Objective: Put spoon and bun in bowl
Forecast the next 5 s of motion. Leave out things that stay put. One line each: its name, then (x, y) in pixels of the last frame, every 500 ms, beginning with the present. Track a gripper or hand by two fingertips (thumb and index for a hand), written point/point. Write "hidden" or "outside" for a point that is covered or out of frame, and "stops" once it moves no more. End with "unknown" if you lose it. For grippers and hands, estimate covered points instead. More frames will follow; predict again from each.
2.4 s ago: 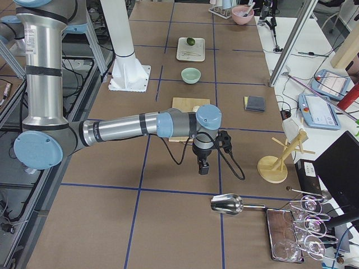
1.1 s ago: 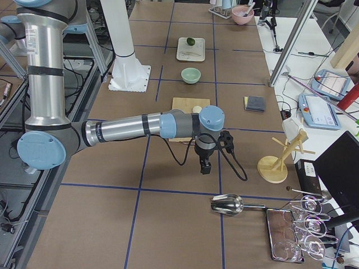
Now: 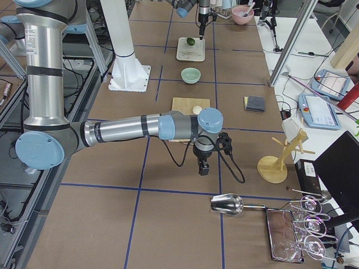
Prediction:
white spoon: (191, 54) (191, 54) (191, 54) (191, 54) (191, 54) (192, 54) (195, 62) (197, 68) (196, 70) (196, 72) hidden
robot's left gripper: (201, 40)/(200, 44) (198, 48)/(197, 53) (195, 51)/(193, 55) (194, 53)/(193, 56) (193, 54)/(193, 55) (197, 55)/(197, 57) (201, 63)/(201, 64) (198, 69)/(199, 70) (195, 63)/(198, 66) (199, 50)/(200, 55) (201, 47)/(202, 53)
robot's right gripper: (197, 154)/(201, 172) (196, 155)/(200, 173) (196, 155)/(200, 173) (196, 155)/(200, 173) (196, 155)/(199, 173) (196, 151)/(200, 169) (195, 138)/(198, 156) (194, 133)/(196, 150) (194, 121)/(195, 137) (202, 108)/(201, 121) (200, 97)/(199, 109)

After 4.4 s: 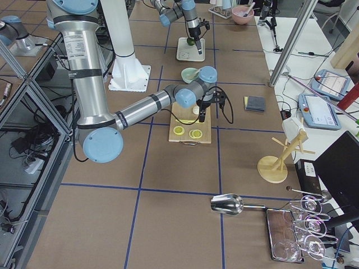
round white bun: (197, 110) (197, 110) (197, 110) (197, 110) (197, 110) (198, 109) (198, 98) (198, 81) (196, 74) (193, 71) (192, 75)
human hand: outside outside outside outside (352, 241)/(340, 244) (350, 241)/(335, 244) (348, 239)/(334, 241) (348, 236)/(335, 236) stops
robot's left gripper: (198, 50)/(200, 55) (201, 47)/(201, 53) (201, 47)/(202, 53) (201, 47)/(201, 53) (201, 47)/(201, 53) (201, 47)/(202, 53) (201, 44)/(201, 49) (203, 37)/(203, 41) stops
robot's right gripper: (201, 110)/(200, 123) (200, 98)/(199, 109) (198, 101)/(198, 112) (197, 104)/(197, 115) (196, 106)/(195, 115) (196, 110)/(195, 114) (199, 98)/(199, 101) (197, 80)/(196, 84) (195, 69)/(195, 74) (192, 69)/(191, 74) (191, 67)/(189, 76)

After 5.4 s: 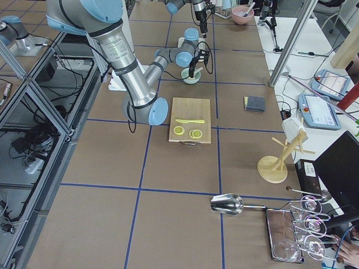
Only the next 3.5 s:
robot's left gripper: (207, 32)/(205, 37) (213, 17)/(209, 23) (217, 3)/(212, 7) outside/(211, 2) (206, 1)/(203, 4) (205, 1)/(203, 5) (201, 1)/(199, 5) (200, 1)/(198, 5)
robot's right gripper: (196, 68)/(194, 79) (209, 89)/(207, 101) (213, 123)/(215, 138) (204, 151)/(206, 169) (201, 156)/(202, 175) (202, 154)/(204, 173) stops

